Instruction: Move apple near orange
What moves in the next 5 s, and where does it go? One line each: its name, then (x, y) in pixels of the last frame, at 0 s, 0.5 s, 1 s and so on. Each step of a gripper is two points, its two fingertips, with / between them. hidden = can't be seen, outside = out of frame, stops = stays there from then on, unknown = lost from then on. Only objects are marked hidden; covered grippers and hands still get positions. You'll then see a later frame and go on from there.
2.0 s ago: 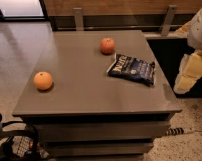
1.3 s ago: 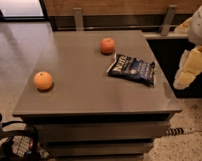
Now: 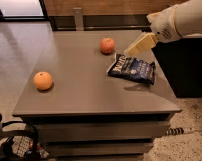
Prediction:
robot gripper: (126, 53)/(147, 17) (123, 50)/(146, 14) (120, 47)/(141, 16) (112, 47)/(132, 21) (106, 47)/(125, 25) (101, 48)/(119, 29) (98, 52)/(115, 35) (97, 52)/(113, 37) (98, 50)/(107, 39) (97, 49)/(105, 39) (97, 48)/(104, 40)

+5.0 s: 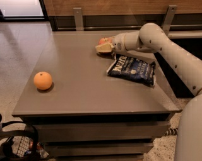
red apple: (105, 45) (105, 45) (105, 45) (106, 44) (106, 42) (105, 41) (105, 41) (98, 47) (91, 54) (85, 65) (77, 73)
robot gripper: (97, 48)/(104, 40) (97, 48)/(104, 40) (97, 48)/(104, 40) (97, 47)/(104, 38) (97, 45)/(104, 36) (97, 44)/(104, 35) (96, 44)/(103, 34) (89, 52)/(96, 40) (81, 60)/(89, 47) (75, 72)/(81, 58) (68, 82)/(72, 66)

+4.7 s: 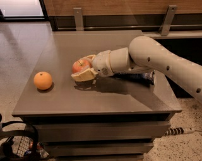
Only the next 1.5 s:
red apple: (82, 69) (74, 76) (71, 78) (71, 78)
robot gripper: (73, 76)/(78, 62) (66, 84)/(69, 68) (64, 87)/(65, 70) (63, 87)/(65, 70)

